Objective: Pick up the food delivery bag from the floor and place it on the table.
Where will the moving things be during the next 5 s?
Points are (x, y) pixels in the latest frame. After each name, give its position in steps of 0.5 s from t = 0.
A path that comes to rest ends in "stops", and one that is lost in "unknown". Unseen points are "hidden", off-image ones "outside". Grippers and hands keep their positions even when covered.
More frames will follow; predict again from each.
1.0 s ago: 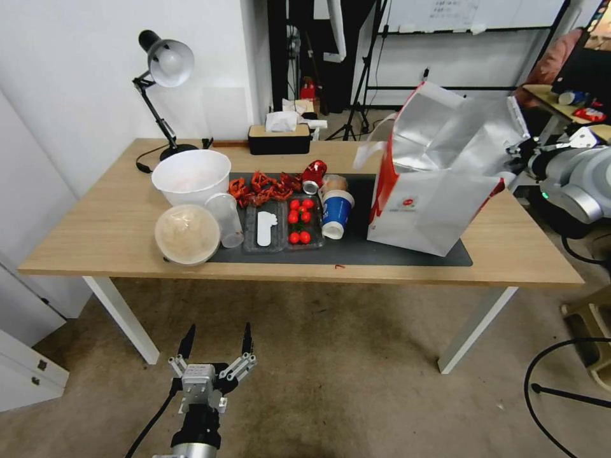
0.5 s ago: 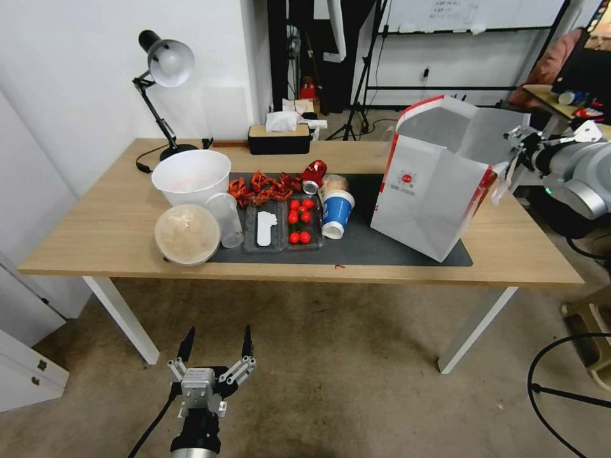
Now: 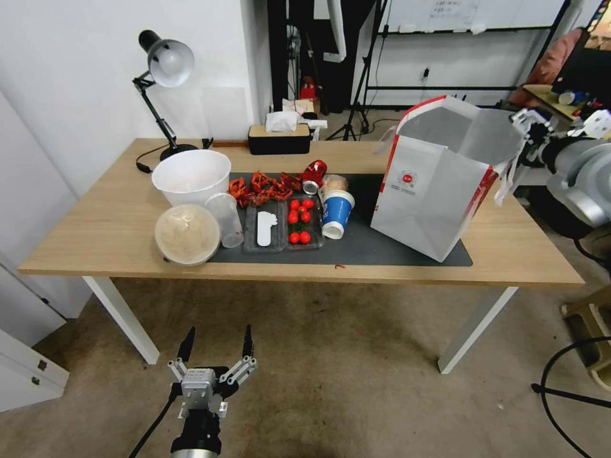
robot's left gripper: (220, 337) (213, 330) (210, 329) (214, 327) (218, 327) stops
robot's right gripper: (527, 138) (496, 128) (441, 196) (442, 273) (455, 319) stops

